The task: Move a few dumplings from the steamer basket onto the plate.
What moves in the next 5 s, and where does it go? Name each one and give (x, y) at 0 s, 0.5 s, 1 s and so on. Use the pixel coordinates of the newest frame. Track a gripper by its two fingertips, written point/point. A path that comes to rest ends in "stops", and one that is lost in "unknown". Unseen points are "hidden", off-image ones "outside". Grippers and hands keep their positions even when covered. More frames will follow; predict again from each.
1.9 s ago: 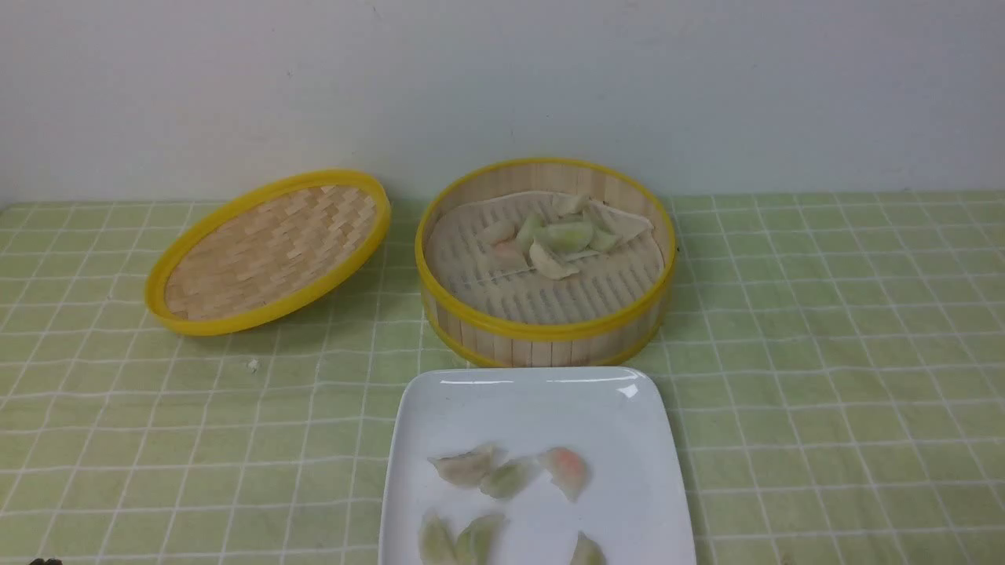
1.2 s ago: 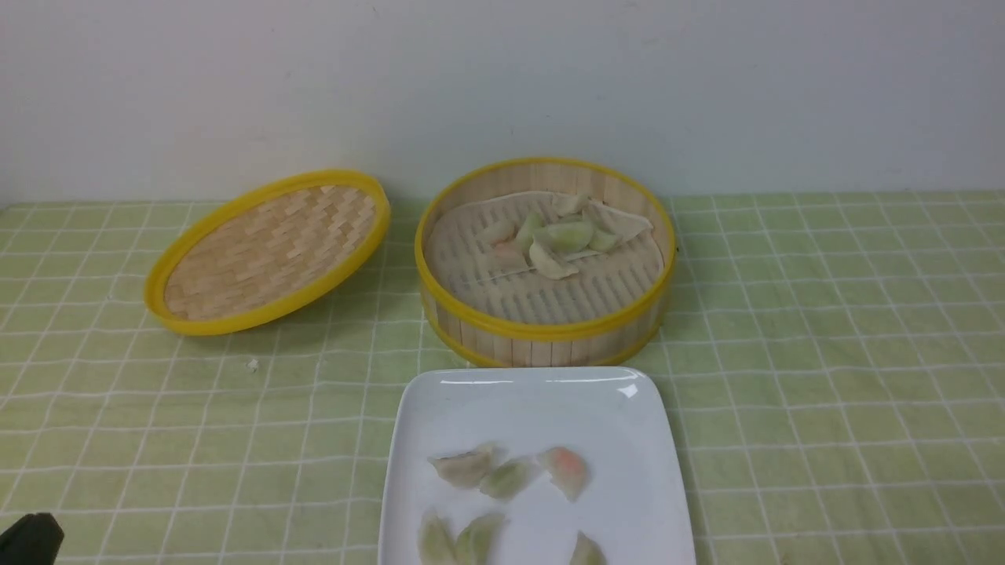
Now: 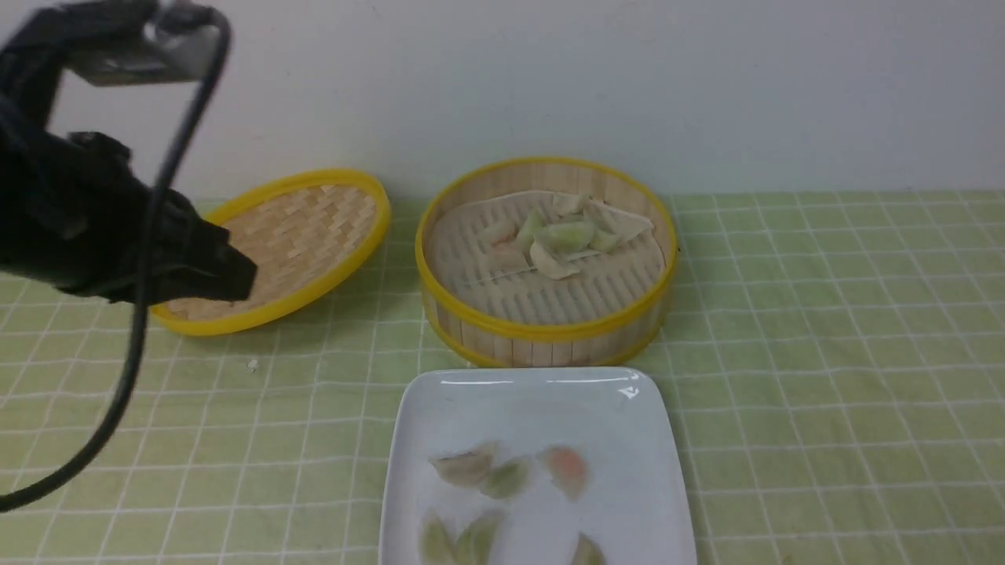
pink dumpling: (507, 254) (507, 254) (507, 254) hidden hidden (485, 121) hidden hidden hidden (495, 562) (495, 562)
robot's left gripper: (243, 281)/(243, 281) (431, 244)/(431, 244) (491, 230)/(509, 241) (491, 251)/(522, 271) (494, 259)/(506, 269) (461, 119)/(479, 128) (442, 470)/(461, 484) (505, 538)/(533, 561) (463, 367)/(467, 370) (128, 306)/(128, 306) outside
robot's right gripper: outside outside outside outside outside outside outside outside (866, 316)/(866, 316) (635, 237)/(644, 235) (547, 274)/(580, 257)

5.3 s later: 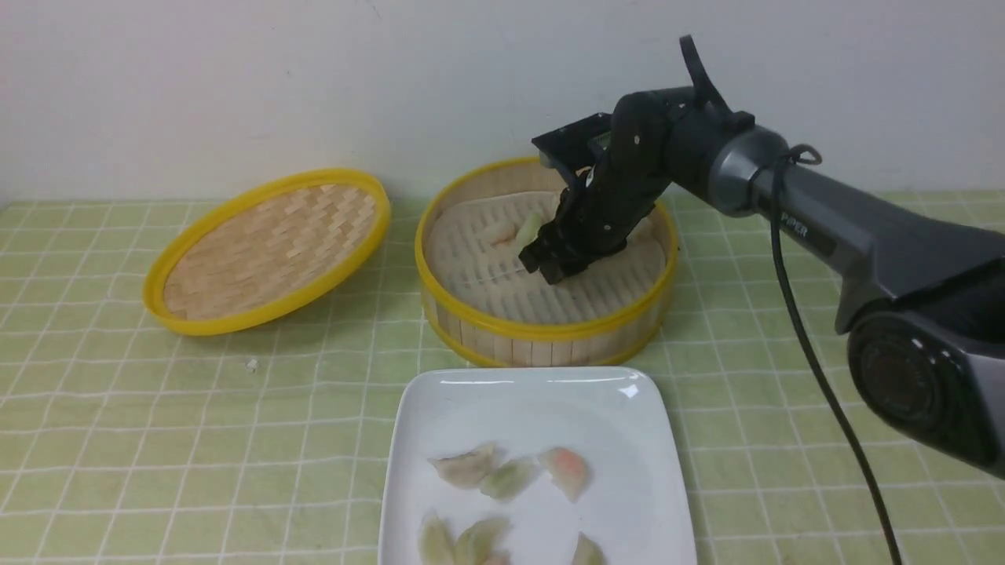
pale white dumpling: hidden (567, 191) (597, 315) (614, 496) (634, 532) stops
green dumpling: hidden (601, 240) hidden (601, 240) (601, 240) (601, 241) (602, 227) (621, 147) (604, 251) (553, 417) (512, 551)
robot's right gripper: (548, 275)/(568, 265) (569, 194)/(589, 186) (644, 450)/(664, 436) (611, 490)/(654, 463) (607, 185)/(650, 163) (599, 244)/(632, 220) (591, 247)/(609, 235) (604, 143)/(627, 133) (583, 425)/(608, 410) (545, 493)/(589, 468) (617, 282)/(632, 274)

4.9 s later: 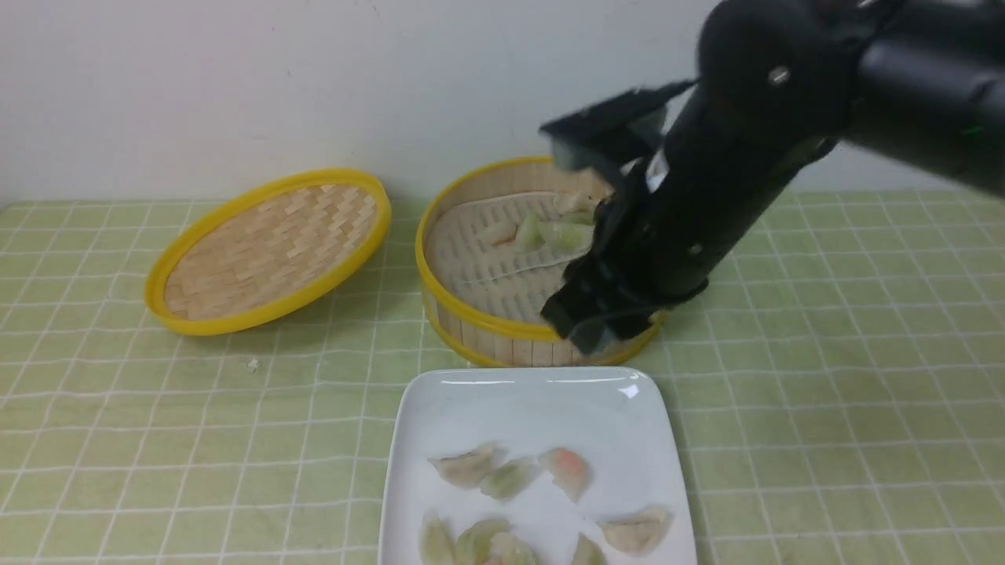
robot's left gripper: outside outside (9, 247)/(9, 247) (21, 350)/(21, 350) outside outside (38, 527)/(38, 527) outside stops
robot's right gripper: (580, 348)/(612, 328) outside outside outside outside outside outside outside outside outside outside

